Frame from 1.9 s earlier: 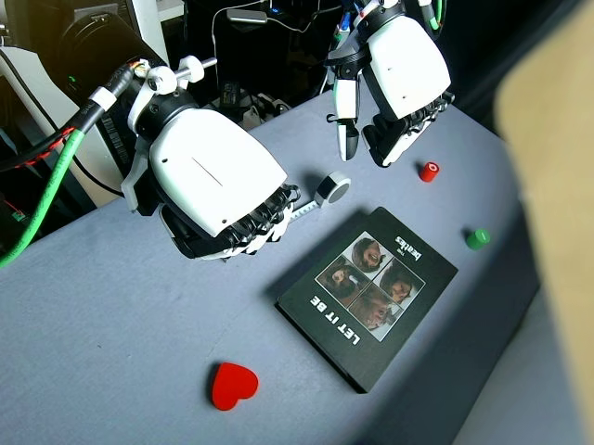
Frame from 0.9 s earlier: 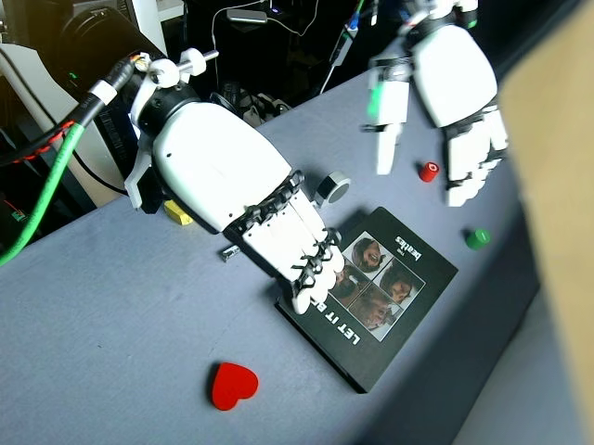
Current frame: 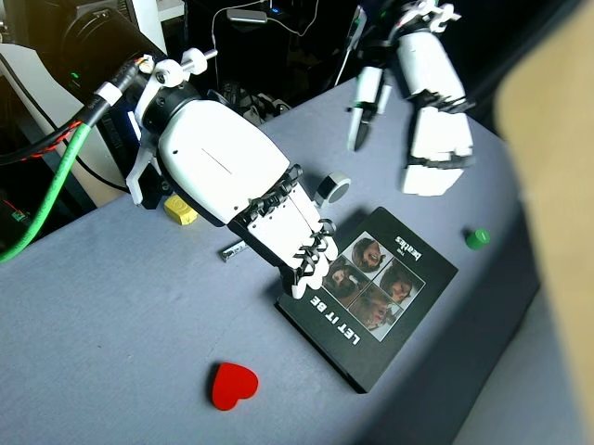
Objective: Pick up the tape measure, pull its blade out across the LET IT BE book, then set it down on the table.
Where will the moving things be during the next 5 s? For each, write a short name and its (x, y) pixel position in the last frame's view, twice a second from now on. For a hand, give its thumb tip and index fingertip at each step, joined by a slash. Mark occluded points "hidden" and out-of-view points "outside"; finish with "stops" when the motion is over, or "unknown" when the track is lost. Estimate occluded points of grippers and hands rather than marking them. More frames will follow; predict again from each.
grey tape measure: (332, 189) (332, 189) (332, 189) (332, 189) (332, 189) (332, 188) (323, 182) (368, 179) (398, 177) (421, 176) (425, 176)
left robot hand: (260, 204)/(330, 253) (260, 204)/(330, 253) (261, 203)/(331, 251) (261, 203)/(331, 250) (262, 202)/(331, 249) (262, 201)/(331, 248) (264, 199)/(334, 246) (282, 187)/(351, 227) (316, 201)/(381, 239) (353, 223)/(413, 260) (352, 236)/(405, 268)
right robot hand: (355, 148)/(409, 189) (315, 139)/(347, 183) (311, 152)/(341, 195) (312, 159)/(341, 200) (314, 166)/(341, 206) (317, 173)/(338, 208) (312, 175)/(327, 199) (358, 169)/(371, 197) (387, 166)/(401, 197) (409, 164)/(425, 197) (412, 167)/(431, 197)

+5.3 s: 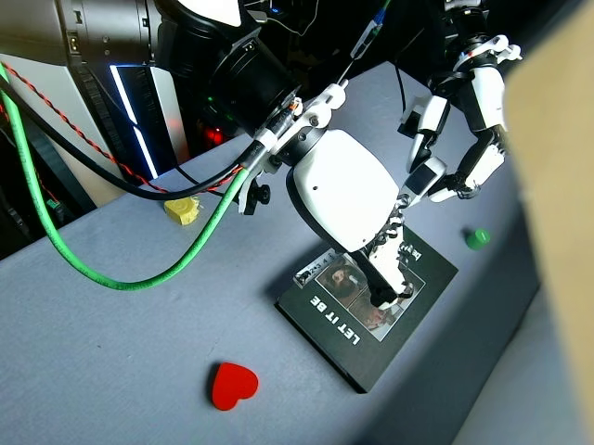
left robot hand: (345, 243)/(394, 271) (342, 248)/(388, 274) (341, 248)/(386, 274) (340, 248)/(384, 273) (340, 248)/(382, 273) (340, 248)/(378, 271) (340, 247)/(364, 264) (335, 251)/(346, 265) (323, 267)/(333, 282) (313, 279)/(323, 295) (307, 300)/(317, 317)

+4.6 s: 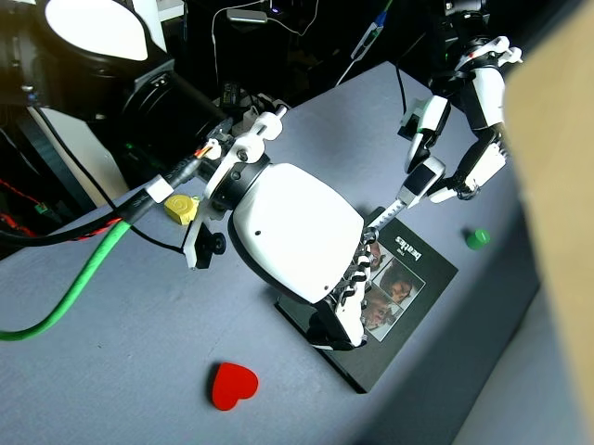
grey tape measure: (423, 178) (425, 178) (427, 178) (428, 179) (428, 179) (428, 179) (428, 179) (431, 184) (434, 190) (437, 196) (439, 198)
left robot hand: (312, 280)/(322, 296) (306, 305)/(316, 322) (300, 336)/(310, 354) (291, 372)/(303, 390) (284, 400)/(296, 418) (280, 409)/(291, 427) (278, 408)/(289, 426) (287, 382)/(316, 420) (304, 338)/(361, 410) (320, 295)/(407, 400) (319, 277)/(399, 365)
right robot hand: (408, 171)/(432, 198) (410, 170)/(433, 198) (412, 170)/(435, 198) (412, 170)/(436, 198) (413, 170)/(437, 198) (412, 170)/(438, 198) (413, 170)/(438, 198) (417, 173)/(441, 201) (421, 178)/(443, 206) (425, 184)/(445, 210) (427, 187)/(446, 212)

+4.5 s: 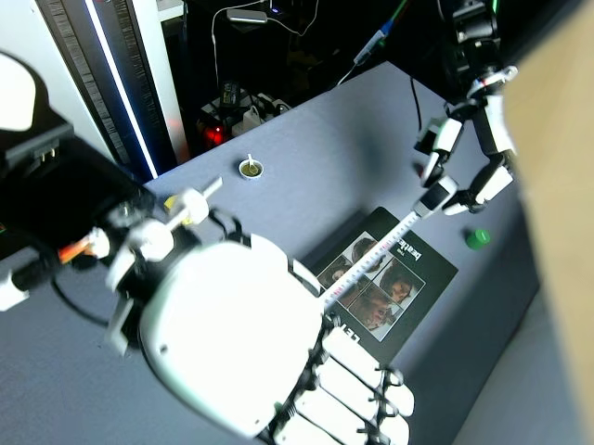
grey tape measure: (437, 196) (439, 198) (440, 200) (442, 202) (442, 201) (429, 180) (403, 159) (375, 160) (365, 170) (368, 185) (373, 193)
left robot hand: (320, 295)/(407, 400) (319, 277)/(399, 365) (318, 260)/(392, 329) (318, 245)/(386, 300) (318, 244)/(385, 297) (315, 243)/(381, 297) (313, 240)/(379, 294) (313, 234)/(380, 287) (313, 232)/(380, 285) (312, 232)/(378, 286) (311, 228)/(377, 282)
right robot hand: (425, 184)/(445, 210) (427, 187)/(446, 212) (428, 190)/(447, 214) (430, 192)/(448, 216) (430, 191)/(448, 215) (419, 170)/(437, 197) (395, 149)/(410, 175) (367, 149)/(381, 174) (357, 159)/(371, 183) (363, 164)/(386, 196) (395, 157)/(443, 203)

